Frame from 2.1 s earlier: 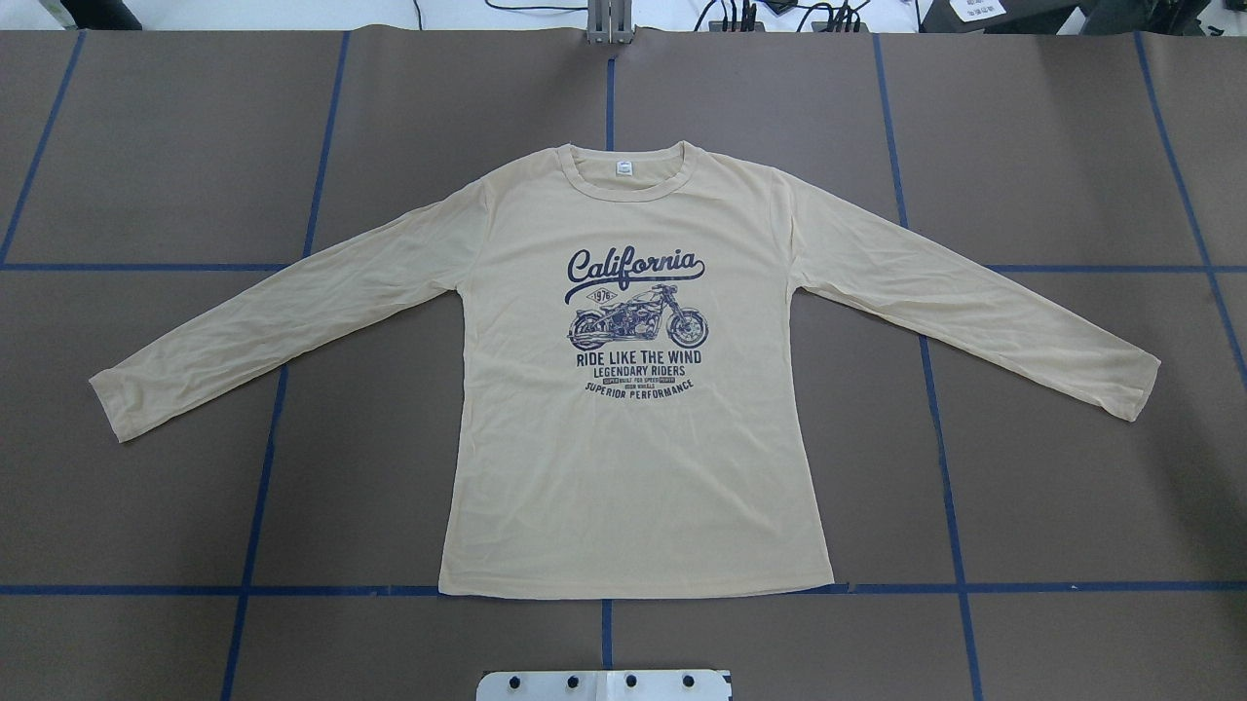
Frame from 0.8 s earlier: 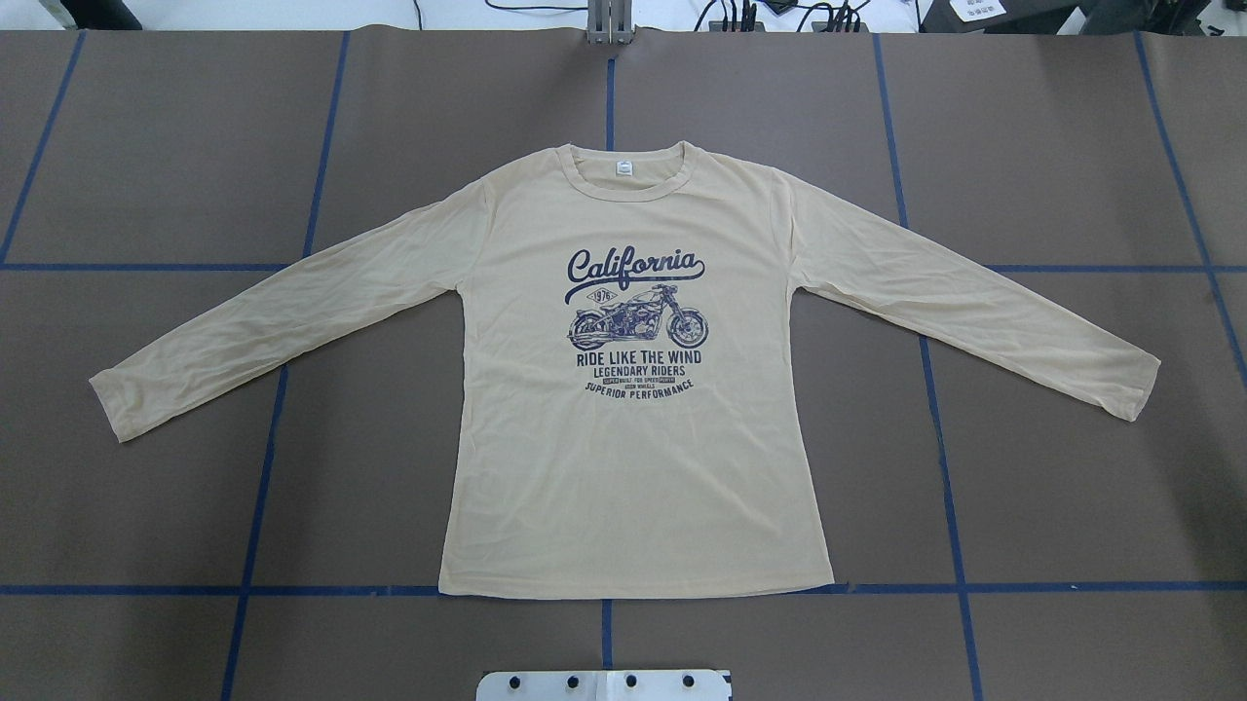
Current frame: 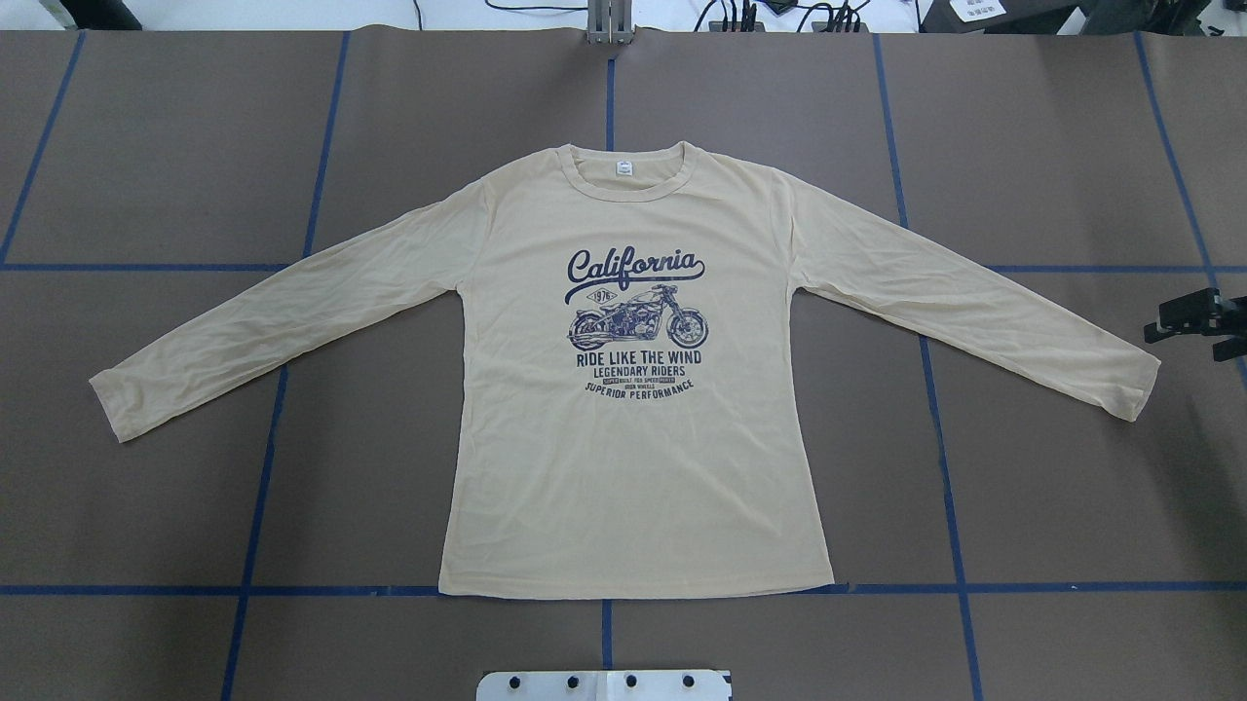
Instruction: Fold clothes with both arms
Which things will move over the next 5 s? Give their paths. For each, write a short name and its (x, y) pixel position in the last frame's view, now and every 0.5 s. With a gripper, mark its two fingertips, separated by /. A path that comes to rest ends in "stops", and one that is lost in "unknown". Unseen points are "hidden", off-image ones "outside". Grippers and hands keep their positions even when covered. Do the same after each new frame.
cream long-sleeve shirt: (629, 366) (629, 366) (629, 366) (629, 366) (629, 366) (629, 366) (629, 366) (626, 366) (616, 366) (605, 366) (597, 369)
robot's right gripper: (1148, 336)/(1212, 353) (1129, 344)/(1190, 361) (1118, 338)/(1176, 358) (1119, 336)/(1176, 356) (1117, 341)/(1172, 360) (1126, 350)/(1163, 362) (1139, 352)/(1140, 352) (1076, 304)/(1078, 305) (894, 215)/(896, 216) (706, 194)/(707, 195) (566, 177)/(567, 177)

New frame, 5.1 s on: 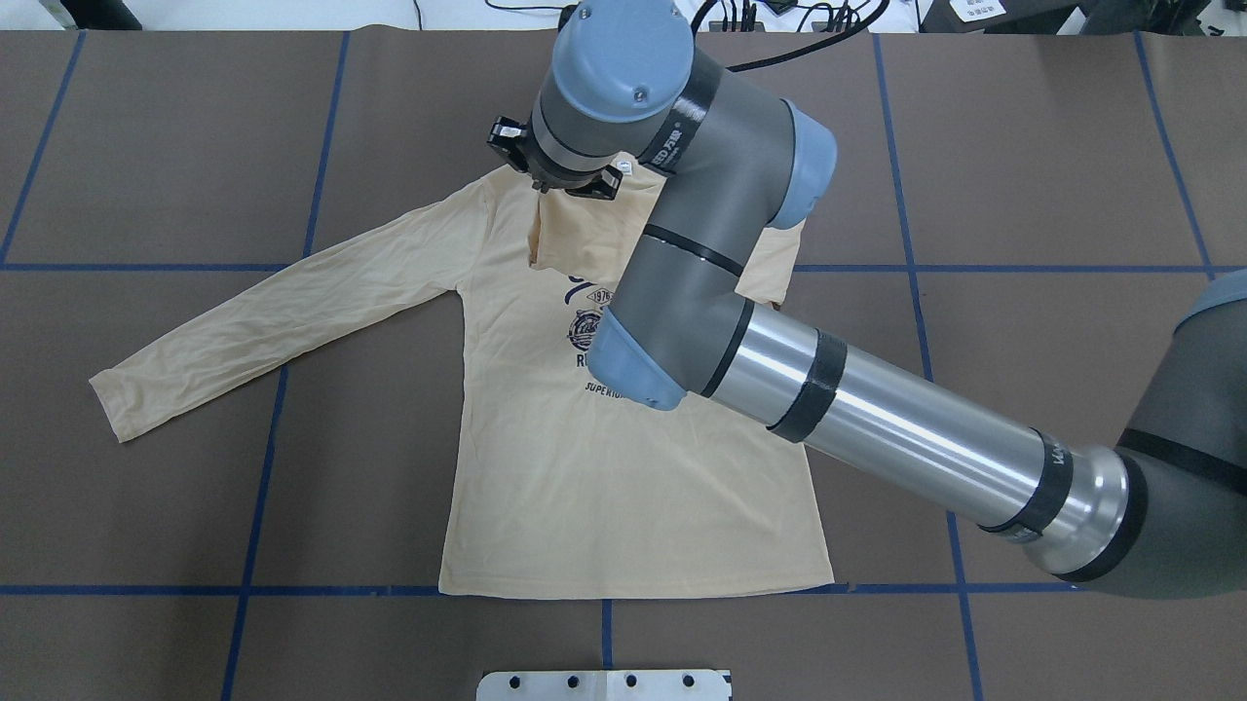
robot's left gripper: outside outside outside outside outside/(47, 328) (24, 354)/(71, 365) (57, 362)/(94, 372) (80, 362)/(116, 371) (89, 374)/(119, 383) (114, 405)/(114, 405) (217, 335)/(218, 334)
robot's right gripper: (538, 184)/(539, 185) (491, 226)/(492, 227) (473, 239)/(476, 240) (418, 217)/(466, 236) (438, 198)/(518, 233) (518, 221)/(596, 256) (552, 234)/(628, 268) (560, 237)/(635, 271) (561, 237)/(636, 271) (562, 234)/(638, 268) (665, 220)/(740, 255)

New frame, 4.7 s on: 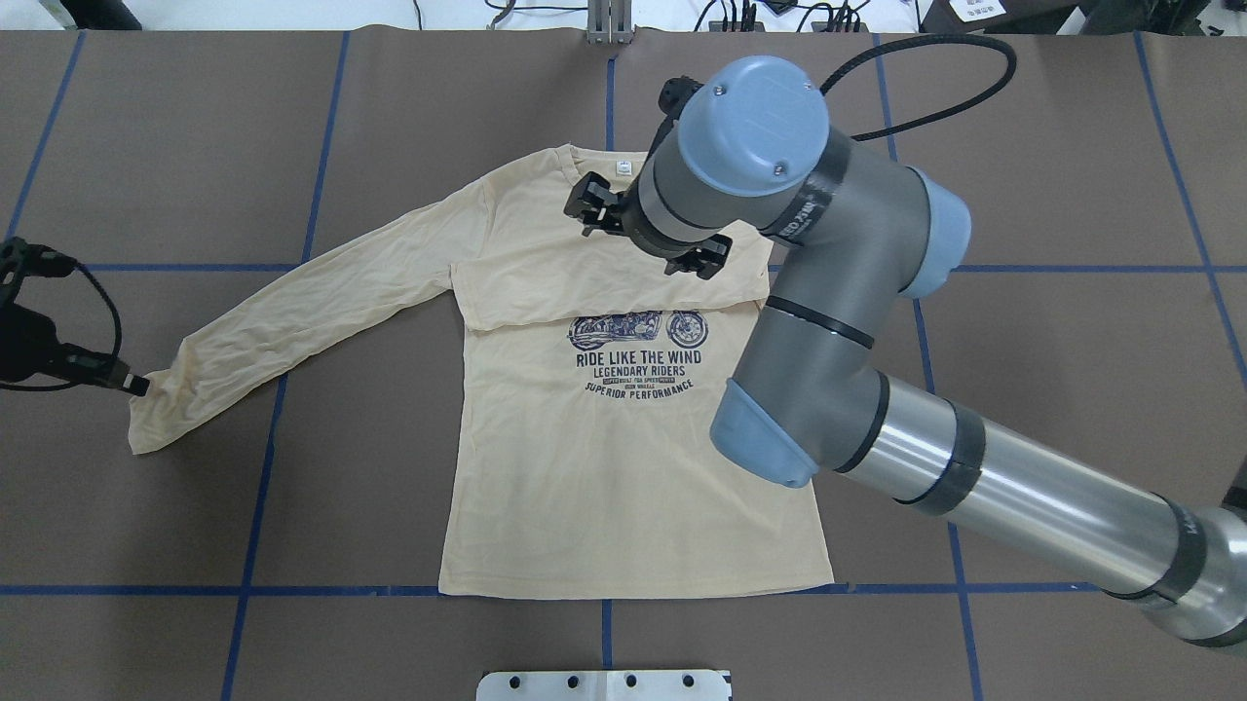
cream long-sleeve shirt: (594, 370) (600, 370) (611, 370) (625, 376) stops
robot's left gripper: (144, 390)/(144, 390) (292, 277)/(292, 277) (488, 226)/(488, 226) (654, 202)/(654, 202) (747, 225)/(747, 224) (769, 250)/(776, 249) (749, 264)/(802, 248) (661, 316)/(732, 292) (544, 335)/(609, 314) (511, 339)/(579, 316) (508, 339)/(577, 316)
robot's right gripper: (591, 229)/(666, 264) (728, 210)/(802, 242) (853, 200)/(928, 223) (931, 209)/(1008, 224) (973, 208)/(1051, 219) (986, 204)/(1064, 215) (979, 207)/(1056, 222) (858, 276)/(928, 310) (778, 422)/(840, 467) (790, 535)/(846, 582) (792, 553)/(841, 595)

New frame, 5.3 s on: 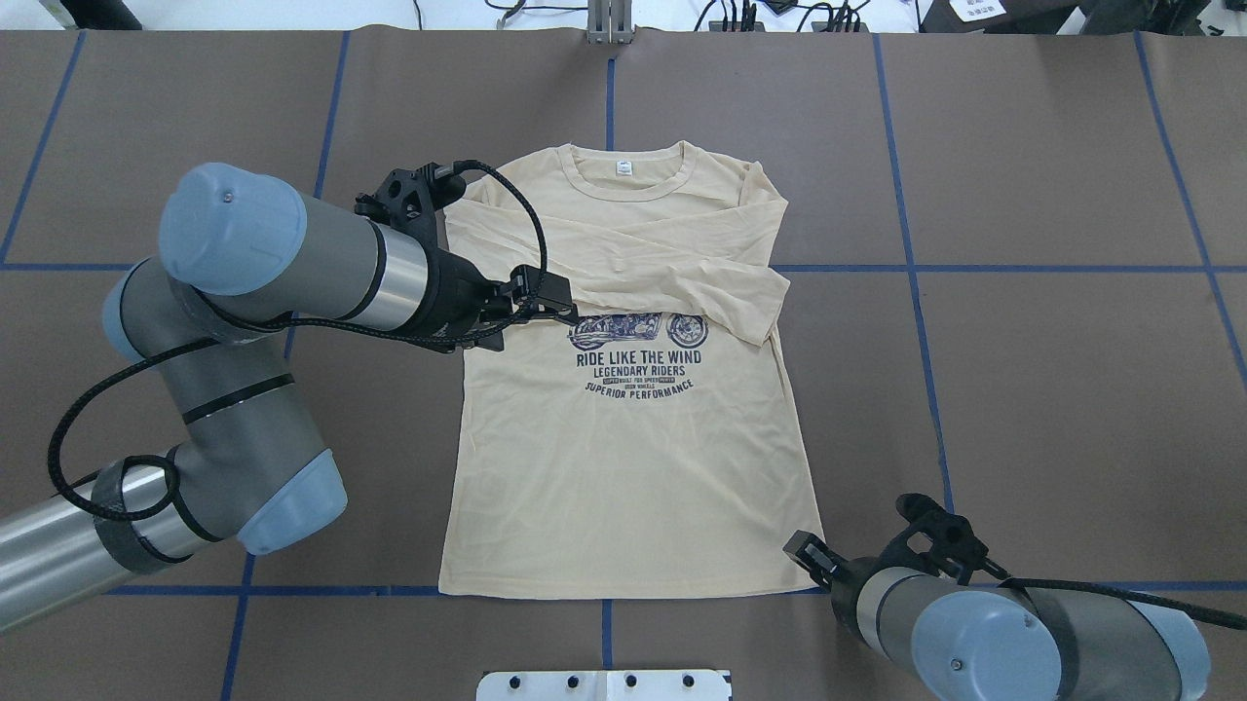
robot's left gripper: (506, 340)/(575, 317) (505, 341)/(573, 318) (496, 351)/(564, 329) (457, 428)/(524, 401) (435, 537)/(500, 506) (434, 595)/(488, 566) (432, 599)/(480, 573) (432, 598)/(475, 575) (440, 593)/(466, 579) (436, 591)/(437, 591) (435, 604)/(435, 603)
robot's right gripper: (798, 553)/(846, 595) (805, 554)/(844, 588) (818, 566)/(820, 567) (822, 566)/(823, 567) (821, 567)/(822, 568) (818, 567)/(819, 568) (818, 567)/(820, 568) (819, 567)/(820, 569) (820, 567)/(821, 569) (819, 568)/(820, 569) (829, 577)/(830, 579)

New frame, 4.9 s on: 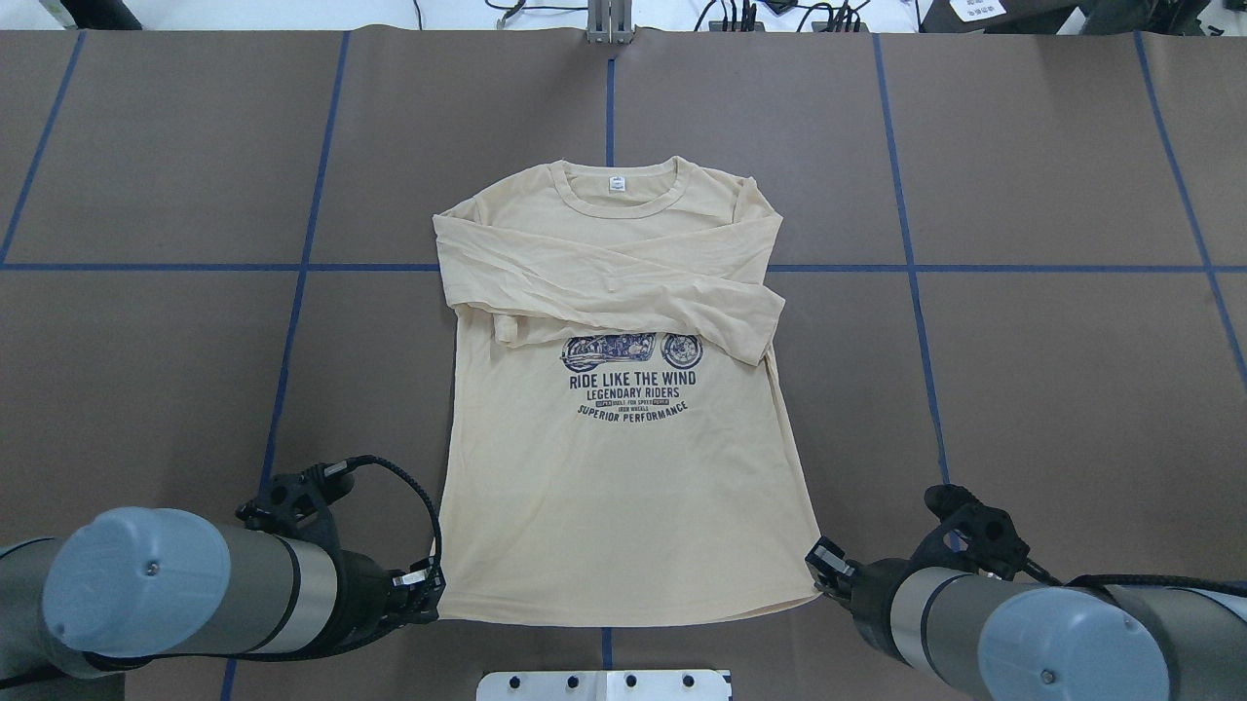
cream long-sleeve shirt: (620, 403) (619, 379) (618, 314) (617, 291) (615, 282) stops
robot's left gripper: (432, 609)/(433, 609) (451, 506)/(452, 506) (464, 339)/(465, 338) (449, 264)/(449, 264) (456, 219)/(456, 219) (445, 208)/(445, 208) (446, 204)/(446, 203) (442, 204)/(449, 201) (422, 174)/(442, 163) (403, 160)/(424, 148) (395, 167)/(416, 154)
robot's right gripper: (823, 579)/(824, 580) (809, 498)/(810, 499) (795, 314)/(796, 315) (790, 200)/(792, 201) (775, 177)/(776, 178) (773, 183)/(774, 183) (772, 184)/(774, 185) (754, 173)/(779, 187) (732, 157)/(786, 195) (746, 262)/(797, 314) (740, 307)/(783, 362)

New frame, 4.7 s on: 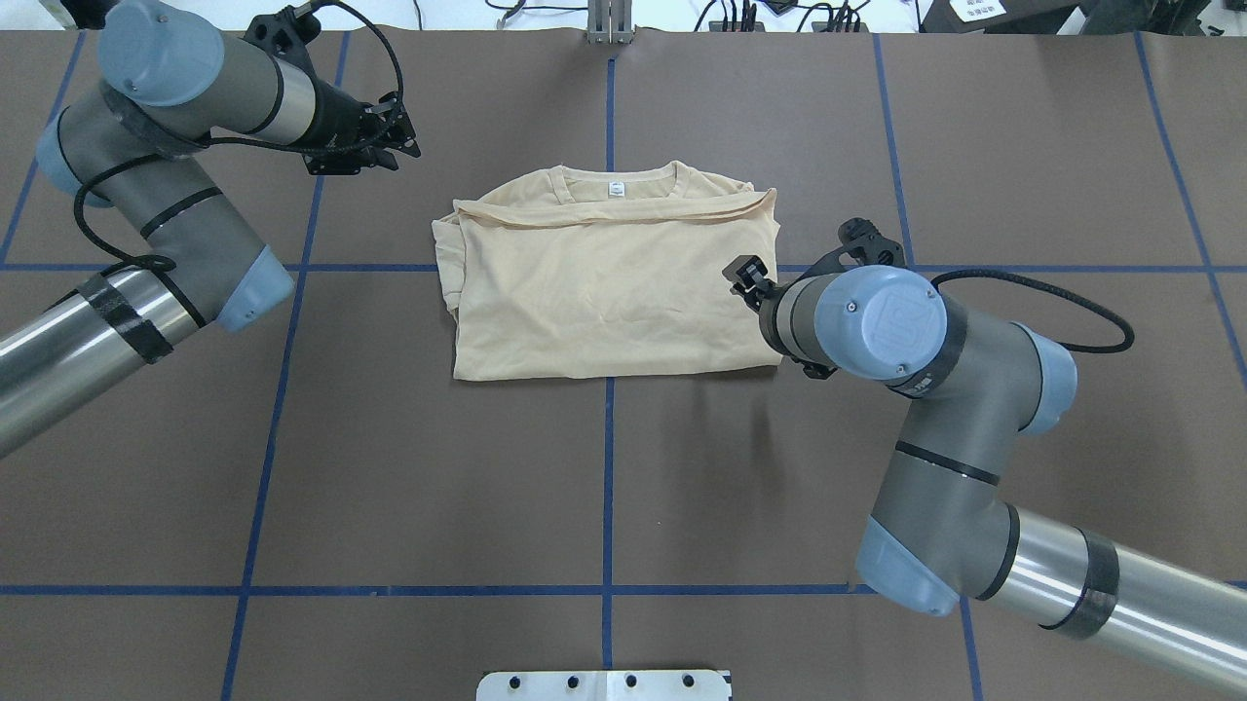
cream long-sleeve shirt: (612, 275) (612, 275) (612, 275) (612, 275) (652, 348) (690, 431) (696, 459) stops
robot's left gripper: (398, 164)/(418, 152) (395, 168)/(416, 155) (395, 168)/(417, 155) (395, 168)/(417, 155) (399, 166)/(422, 153) (400, 184)/(423, 169) (428, 241)/(456, 219) (459, 347)/(491, 324) (480, 412)/(514, 391) (480, 421)/(511, 402) (496, 415)/(497, 415)
robot's right gripper: (739, 289)/(785, 344) (741, 318)/(783, 372) (747, 327)/(786, 376) (762, 346)/(767, 353) (778, 409)/(780, 411) (761, 599)/(763, 601) (755, 629)/(805, 672) (763, 522)/(829, 587) (754, 434)/(816, 496) stops

